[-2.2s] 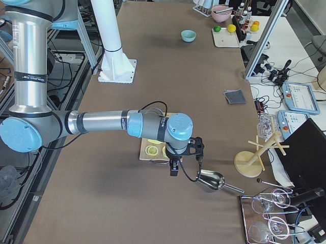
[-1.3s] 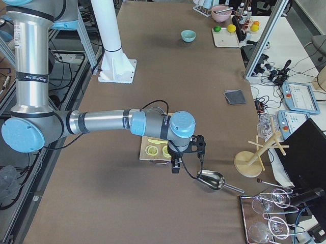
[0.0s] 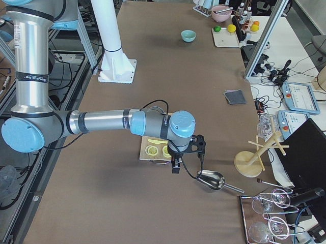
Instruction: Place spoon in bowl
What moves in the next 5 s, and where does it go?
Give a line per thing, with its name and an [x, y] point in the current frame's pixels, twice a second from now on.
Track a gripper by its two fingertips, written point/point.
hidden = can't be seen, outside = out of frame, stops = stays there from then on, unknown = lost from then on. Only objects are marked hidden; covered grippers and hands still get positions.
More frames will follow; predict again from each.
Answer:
robot's left gripper: outside outside outside outside outside outside/[195, 1] [197, 17]/[196, 21] [194, 30]/[192, 33] [190, 32]/[189, 35] [188, 35]/[187, 37] [187, 32]/[187, 32]
robot's right gripper: [174, 150]/[174, 169] [174, 150]/[174, 169] [174, 150]/[174, 169] [174, 150]/[174, 169] [176, 149]/[177, 168] [178, 148]/[179, 166] [179, 147]/[180, 166] [180, 146]/[182, 165] stops

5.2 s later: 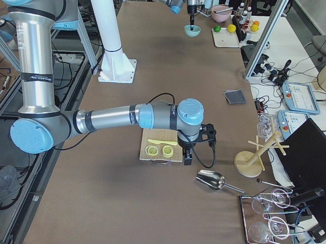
light green bowl: [193, 30] [197, 42] [193, 52] [187, 63] [184, 69] stops
robot's left gripper: [190, 32]/[190, 32] [196, 41]/[196, 41] [187, 58]/[187, 58] [182, 66]/[182, 66] [181, 66]/[182, 68] [185, 57]/[187, 61] [195, 43]/[197, 46] [197, 40]/[199, 43] stops
robot's right gripper: [184, 143]/[186, 162] [192, 139]/[198, 155] [194, 131]/[198, 146] [192, 121]/[195, 136] [191, 115]/[194, 131] [191, 105]/[193, 120] [184, 98]/[185, 111] [172, 106]/[173, 118] [168, 113]/[169, 124] [168, 116]/[169, 125] [168, 120]/[168, 124]

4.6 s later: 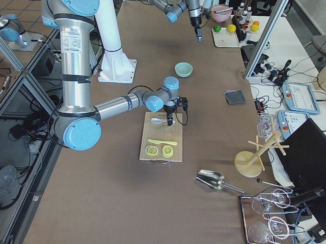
white spoon: [162, 121] [162, 120] [163, 119] [172, 101] [185, 81] [191, 70] [190, 68] [188, 67] [188, 68] stops
robot's left gripper: [197, 40]/[199, 43] [197, 40]/[199, 43] [197, 40]/[199, 43] [198, 39]/[199, 42] [203, 25]/[202, 29] [204, 11]/[203, 15] [203, 7]/[202, 11] [203, 8]/[203, 12] [203, 8]/[203, 12] [203, 8]/[203, 11] [200, 6]/[200, 10]
robot's right gripper: [168, 116]/[169, 125] [168, 120]/[168, 124] [169, 119]/[169, 121] [175, 103]/[176, 105] [192, 80]/[193, 82] [199, 63]/[199, 65] [195, 63]/[196, 64] [194, 64]/[194, 66] [192, 57]/[193, 65] [199, 60]/[200, 71] [208, 85]/[211, 96]

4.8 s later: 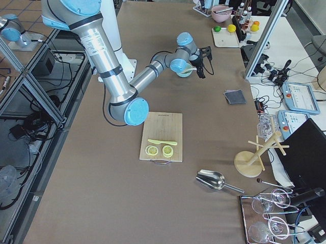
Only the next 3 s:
robot's left gripper: [202, 7]/[202, 11] outside/[199, 4] outside outside outside stops
robot's right gripper: [204, 70]/[205, 81] [208, 106]/[213, 117] [189, 140]/[194, 156] [177, 150]/[179, 168] stops

